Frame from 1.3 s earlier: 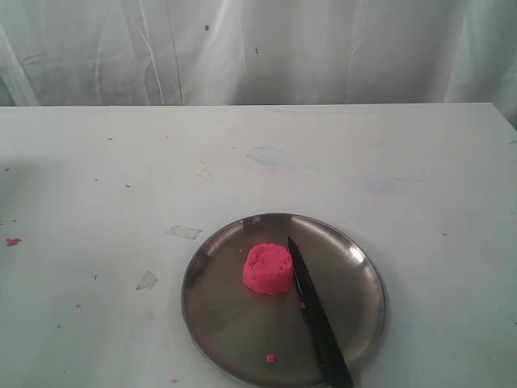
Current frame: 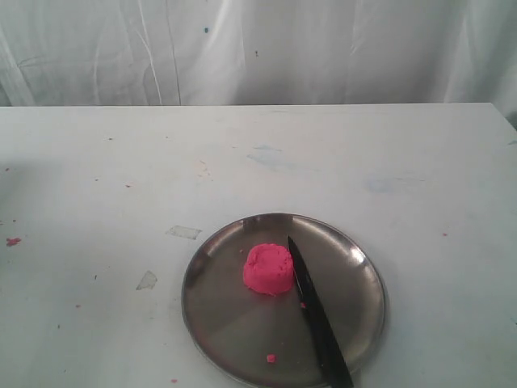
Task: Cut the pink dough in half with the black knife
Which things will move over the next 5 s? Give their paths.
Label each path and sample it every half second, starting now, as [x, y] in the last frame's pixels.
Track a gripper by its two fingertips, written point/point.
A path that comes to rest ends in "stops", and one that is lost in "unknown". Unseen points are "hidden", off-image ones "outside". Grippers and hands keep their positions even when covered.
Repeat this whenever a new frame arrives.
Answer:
black knife: [321, 320] [321, 320] [321, 320] [321, 320] [321, 320] [321, 320] [320, 320] [316, 321] [311, 321] [310, 322] [314, 315]
pink dough: [268, 269] [268, 269] [268, 269] [268, 269] [268, 269] [268, 269] [268, 269] [268, 269] [268, 269] [260, 274] [255, 276]
round metal plate: [284, 301] [284, 301] [284, 301] [284, 301] [284, 301] [284, 301] [284, 301] [284, 301] [284, 301] [277, 304] [273, 306]
robot's right gripper: outside outside [391, 142]/[391, 142] [393, 223]/[393, 223] [337, 295]/[362, 296] [319, 335]/[353, 337] [307, 338]/[341, 338] [293, 342]/[324, 347] [294, 349]/[317, 358] [302, 351]/[316, 357] [304, 347]/[314, 351]

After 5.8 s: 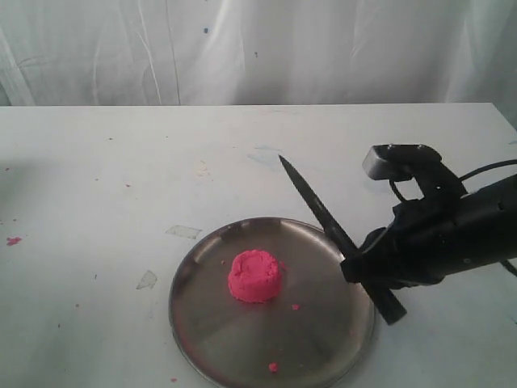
black knife: [344, 244] [333, 269] [325, 279] [313, 287] [300, 295] [301, 297] stops
robot's left gripper: outside outside outside outside outside outside outside outside outside [36, 285]/[38, 284] [132, 225]/[134, 223]
robot's right gripper: [341, 275]/[352, 271] [350, 309]/[360, 297] [344, 311]/[353, 299] [329, 326]/[337, 314] [318, 325]/[327, 314] [319, 330]/[328, 319] stops

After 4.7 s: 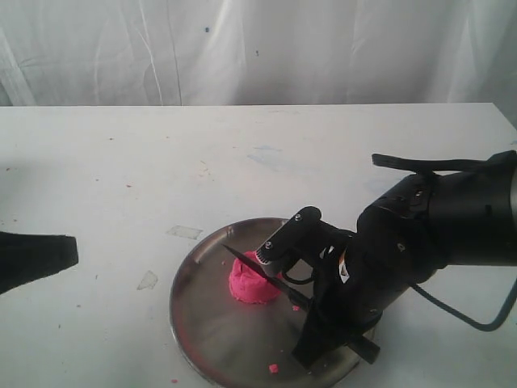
black knife: [302, 300] [302, 300] [299, 298] [295, 296] [292, 294] [292, 294] [293, 294] [294, 293] [294, 295] [295, 297] [295, 300]
robot's left gripper: [74, 256]/[76, 255] [168, 225]/[169, 224] [199, 217]/[200, 215] [216, 214]/[217, 213] [218, 221]/[220, 220] [234, 232]/[236, 231] [236, 236]/[238, 235] [235, 238]/[237, 237] [237, 238]/[238, 237] [238, 247]/[239, 246] [249, 240]/[250, 239]
robot's right gripper: [321, 332]/[330, 321] [322, 333]/[330, 322] [321, 333]/[330, 321] [311, 330]/[320, 319] [311, 329]/[319, 319] [311, 329]/[320, 318] [312, 329]/[320, 318] [312, 323]/[321, 313] [312, 330]/[321, 320] [313, 326]/[322, 315] [313, 331]/[322, 321]

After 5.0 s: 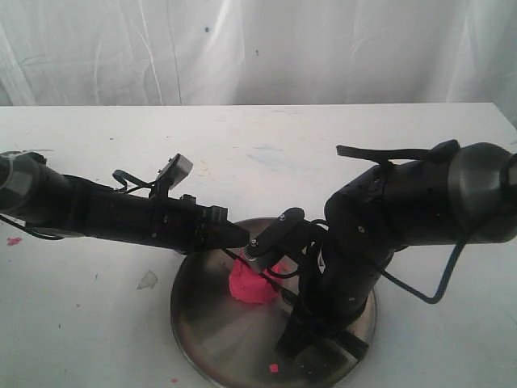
robot's left gripper: [249, 240]/[250, 239] [230, 246]/[232, 245] [226, 241]/[228, 241] [230, 239]/[232, 238] [231, 242]/[233, 242] [232, 244]/[234, 244] [232, 245]/[234, 245] [232, 247]/[234, 247] [231, 252]/[233, 252] [232, 250]/[234, 250] [208, 197]/[210, 197]

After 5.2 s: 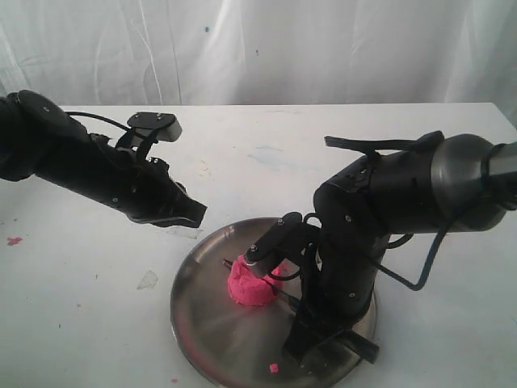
black knife: [302, 307] [303, 304] [302, 303] [298, 305] [298, 305] [300, 303] [303, 300] [311, 291] [299, 305] [288, 315] [293, 308]
robot's right gripper: [323, 339]/[331, 328] [325, 333]/[333, 322] [324, 332]/[331, 320] [315, 338]/[323, 327] [315, 338]/[323, 327] [310, 342]/[319, 331] [324, 329]/[332, 318] [330, 320]/[339, 309] [317, 335]/[325, 324] [307, 348]/[315, 336] [310, 331]/[319, 320]

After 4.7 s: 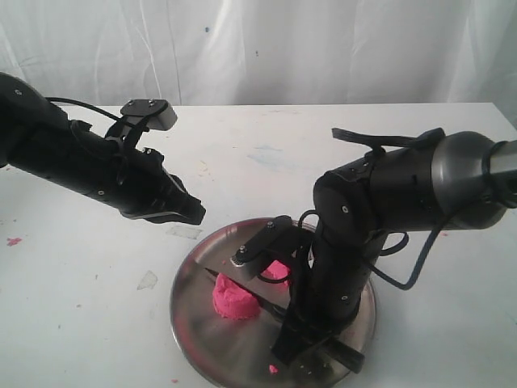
black knife: [285, 317] [297, 303] [309, 290] [319, 272] [329, 255] [336, 226] [322, 188] [331, 215] [341, 246] [340, 270] [334, 291]
robot's left gripper: [200, 215]/[203, 215] [200, 215]/[202, 215] [185, 147]/[187, 147] [145, 129]/[148, 129] [145, 168]/[148, 168] [146, 174]/[149, 174] stops
robot's right gripper: [304, 349]/[313, 338] [312, 324]/[321, 313] [320, 320]/[330, 311] [304, 284]/[317, 278] [312, 283]/[326, 286] [323, 269]/[337, 270] [326, 243]/[340, 236] [328, 229]/[341, 227] [322, 295]/[333, 296] [322, 297]/[334, 300] [323, 323]/[335, 327]

